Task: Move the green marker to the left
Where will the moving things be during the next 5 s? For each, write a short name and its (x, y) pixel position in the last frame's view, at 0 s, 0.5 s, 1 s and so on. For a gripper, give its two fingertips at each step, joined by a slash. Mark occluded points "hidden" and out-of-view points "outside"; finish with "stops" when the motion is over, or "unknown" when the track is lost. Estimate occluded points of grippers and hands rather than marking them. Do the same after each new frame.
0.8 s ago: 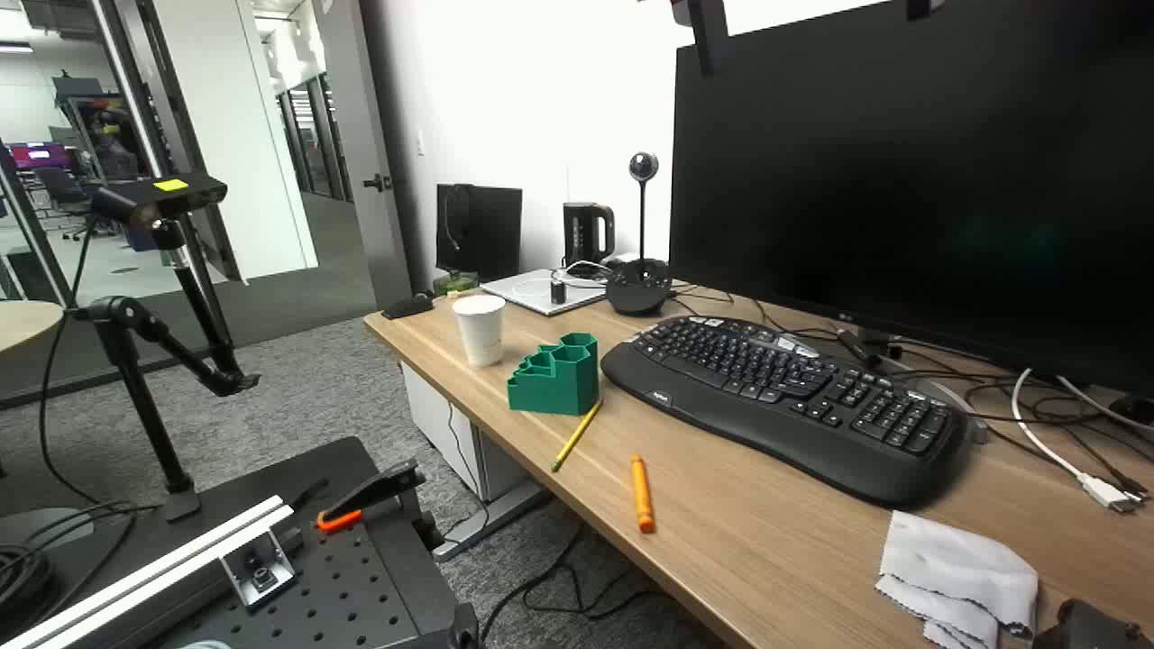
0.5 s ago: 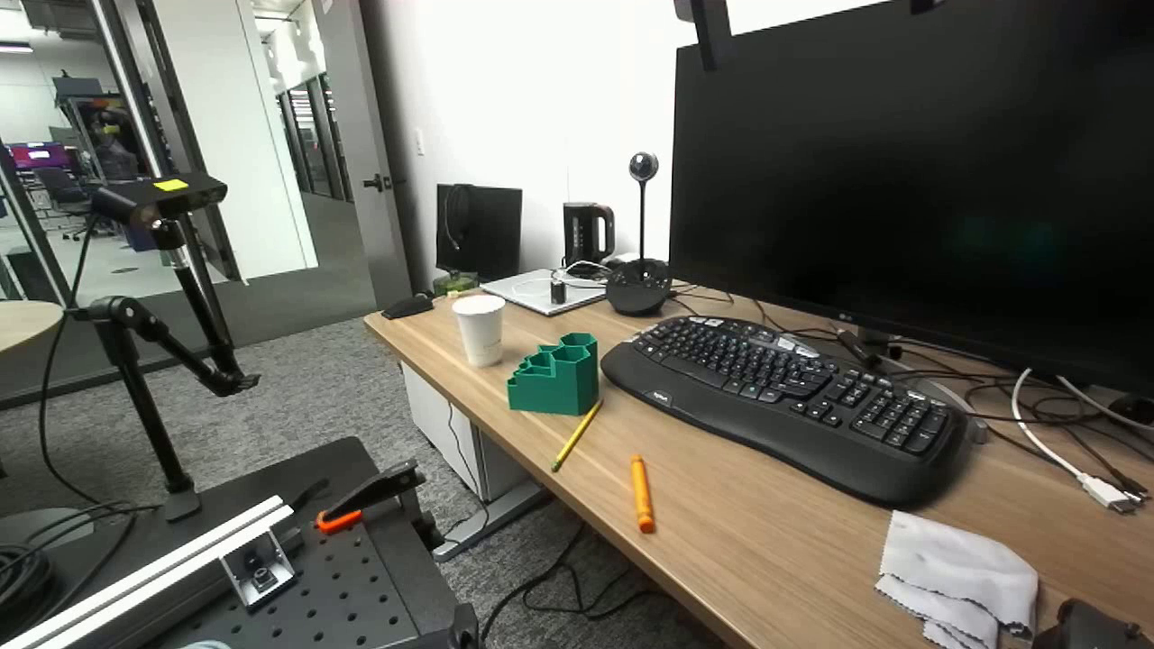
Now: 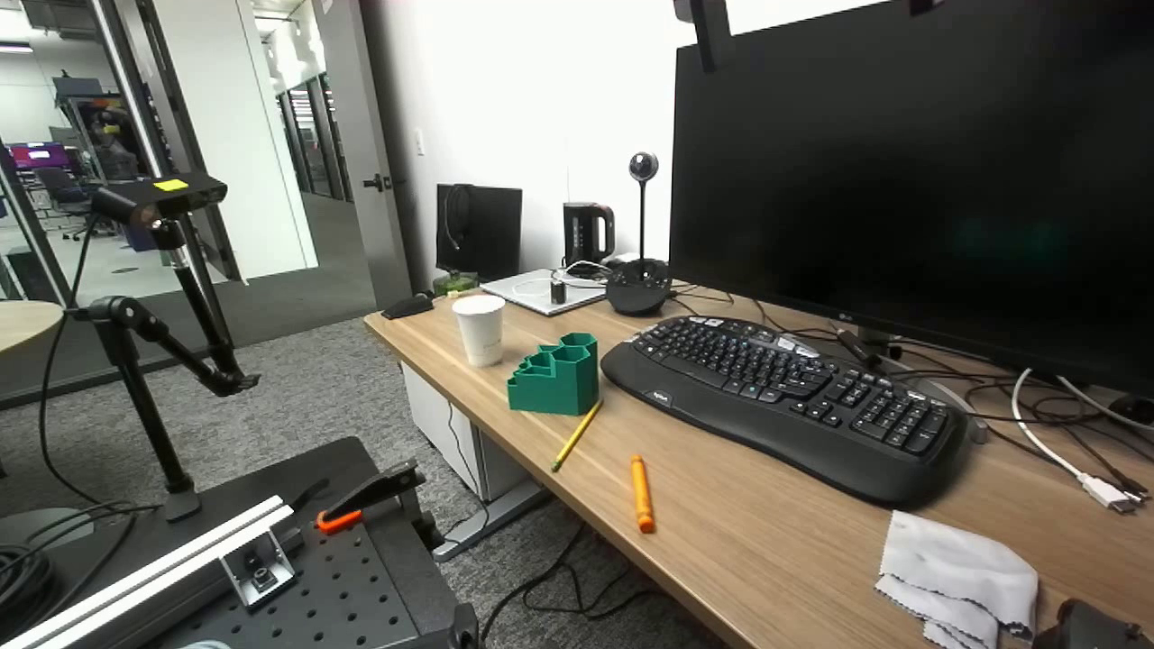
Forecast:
green marker: hidden hidden hidden hidden hidden hidden hidden hidden hidden (902, 443) (844, 461)
black robot gripper: (709, 69)/(921, 13) (817, 189)/(1040, 175) outside outside outside outside outside outside outside (891, 424)/(925, 431) (832, 442)/(865, 449)

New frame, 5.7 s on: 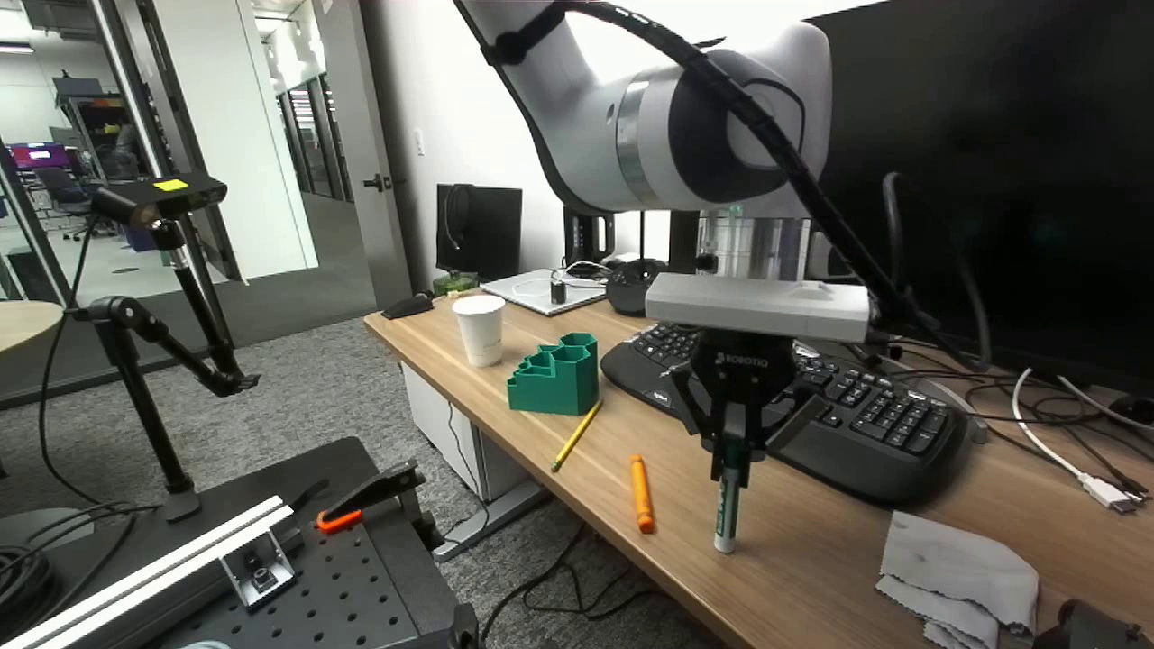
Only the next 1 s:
black robot gripper: (714, 480)/(745, 485) (681, 473)/(769, 489) (662, 469)/(784, 492)

